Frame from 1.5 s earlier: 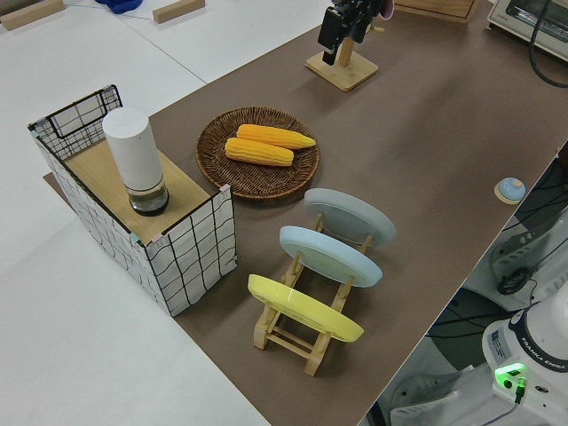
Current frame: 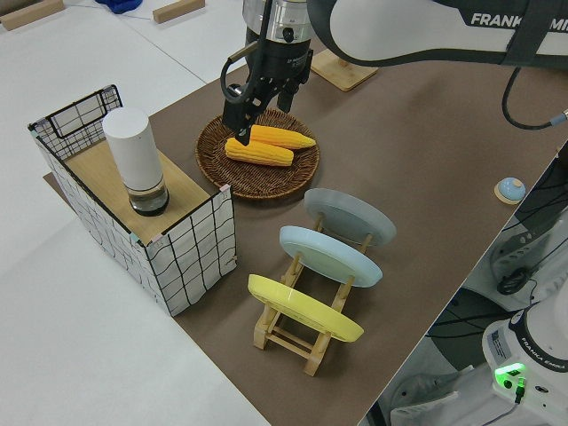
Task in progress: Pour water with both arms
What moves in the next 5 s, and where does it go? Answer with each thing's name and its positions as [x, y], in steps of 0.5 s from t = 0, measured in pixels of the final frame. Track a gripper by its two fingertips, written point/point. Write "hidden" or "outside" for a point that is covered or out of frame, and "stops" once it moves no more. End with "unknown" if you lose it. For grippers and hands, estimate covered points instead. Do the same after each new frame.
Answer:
white and clear water bottle: [137, 162] [137, 162] [137, 162] [137, 162] [137, 162] [136, 161] [134, 159] [133, 158] [133, 157] [132, 143] [134, 123]
robot's left gripper: [282, 110]/[244, 139] [245, 163]/[195, 197] [196, 171]/[143, 206] [167, 143]/[119, 180] [164, 149]/[118, 183] [163, 154]/[116, 185] [159, 148]/[113, 177] [150, 153]/[119, 174] [149, 153]/[119, 174] [147, 146]/[116, 166] [150, 120]/[118, 142]
robot's right gripper: outside [426, 2]/[420, 13] [405, 8]/[399, 23] outside/[389, 12] outside/[383, 5] outside outside outside outside outside outside

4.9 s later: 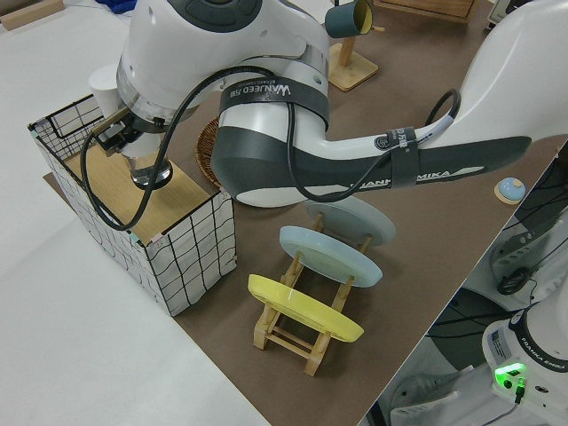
white and clear water bottle: [130, 127] [155, 95] [180, 62] [214, 42] [265, 45] [316, 48] [339, 52] [343, 56] [343, 59] [346, 65] [349, 72]
pink mug: hidden hidden hidden hidden hidden [407, 99] [401, 108] [393, 120] [386, 128] stops
robot's left gripper: [150, 124]/[118, 146] [156, 95]/[126, 118] [181, 47]/[156, 70] [231, 34]/[211, 56] [285, 35]/[270, 55] [328, 46]/[314, 65] [348, 53]/[335, 71] [349, 57]/[337, 74] [349, 60]/[336, 78] [347, 61]/[334, 80] [345, 65]/[332, 83]
robot's right gripper: outside outside outside outside/[443, 1] [438, 36]/[437, 37] [425, 77]/[424, 78] [415, 102]/[413, 102] [409, 112]/[408, 113] [406, 122]/[403, 123] [411, 109]/[393, 111] [427, 62]/[406, 61]

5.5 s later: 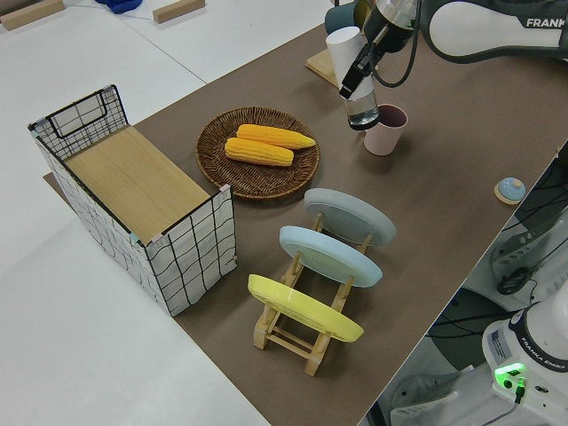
white and clear water bottle: [352, 78] [385, 88] [418, 99] [424, 110] [426, 120] stops
robot's left gripper: [359, 79]/[346, 95] [383, 83]/[370, 97] [422, 99]/[409, 112] [437, 108]/[424, 120] [434, 121]/[421, 133] stops
robot's right gripper: [462, 2]/[442, 2] outside outside outside outside outside outside outside stops

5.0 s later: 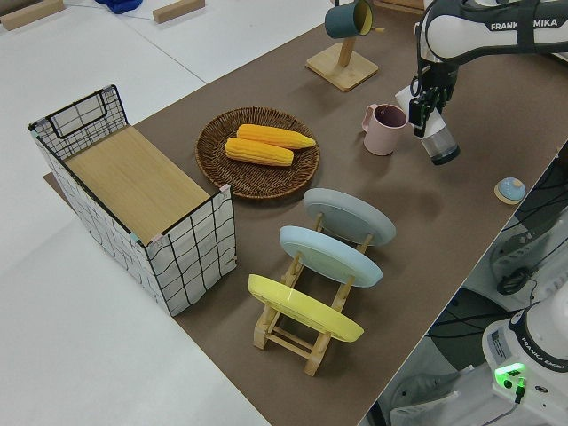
white and clear water bottle: [427, 123] [425, 123] [423, 123] [416, 125] [396, 124] [348, 80] [292, 57] [229, 54] [181, 63] [154, 93] [127, 122]
robot's left gripper: [433, 123]/[420, 136] [436, 120]/[423, 132] [430, 121]/[417, 133] [426, 125]/[413, 136] [402, 130]/[391, 145] [354, 93]/[344, 111] [297, 34]/[284, 53] [234, 24]/[217, 44] [183, 67]/[159, 87] [147, 104]/[119, 126] [133, 122]/[103, 143]

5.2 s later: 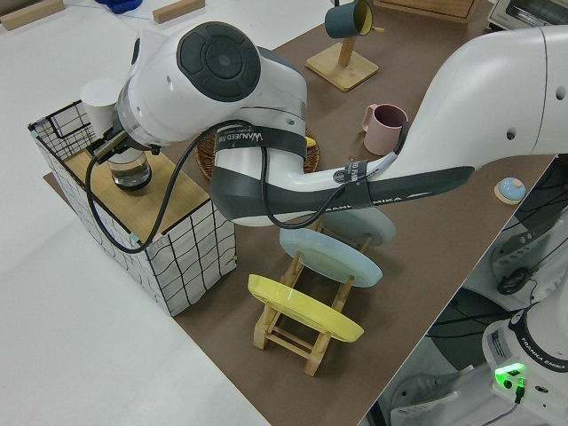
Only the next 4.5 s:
robot's left gripper: [133, 130]/[103, 150] [131, 140]/[102, 160] [132, 139]/[102, 160] [137, 134]/[91, 166] [140, 139]/[99, 176] [159, 129]/[119, 167] [200, 130]/[160, 168] [247, 114]/[212, 149] [293, 88]/[260, 116] [350, 52]/[321, 69]

